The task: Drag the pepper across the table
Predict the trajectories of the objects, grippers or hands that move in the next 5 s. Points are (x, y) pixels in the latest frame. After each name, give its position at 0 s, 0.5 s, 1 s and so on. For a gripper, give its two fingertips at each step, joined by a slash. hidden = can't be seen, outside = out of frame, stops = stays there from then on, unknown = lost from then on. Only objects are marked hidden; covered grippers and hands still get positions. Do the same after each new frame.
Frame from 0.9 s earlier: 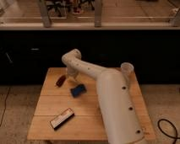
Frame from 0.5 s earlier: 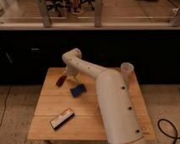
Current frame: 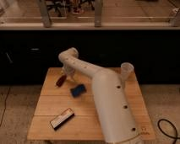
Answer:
dark red pepper: (61, 81) (61, 81) (61, 81) (62, 82) (63, 82) (63, 82) (64, 81) (65, 81) (66, 81) stops
robot's right gripper: (75, 81)/(61, 75) (72, 81)/(58, 75) (70, 82)/(57, 76) (68, 83)/(58, 79) (64, 81)/(62, 80) (63, 81)/(62, 80) (64, 80)/(63, 79) (65, 79)/(64, 79) (66, 79)/(65, 79) (66, 79)/(65, 79) (68, 79)/(67, 78)

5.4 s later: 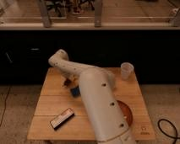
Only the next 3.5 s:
dark red pepper: (68, 81) (70, 81) (71, 81) (72, 81) (72, 80) (73, 80) (73, 80) (74, 80)
robot's right gripper: (68, 79)/(67, 78) (69, 79)/(68, 78) (71, 79)/(70, 78) (72, 78)/(71, 78) (72, 78)/(71, 78) stops

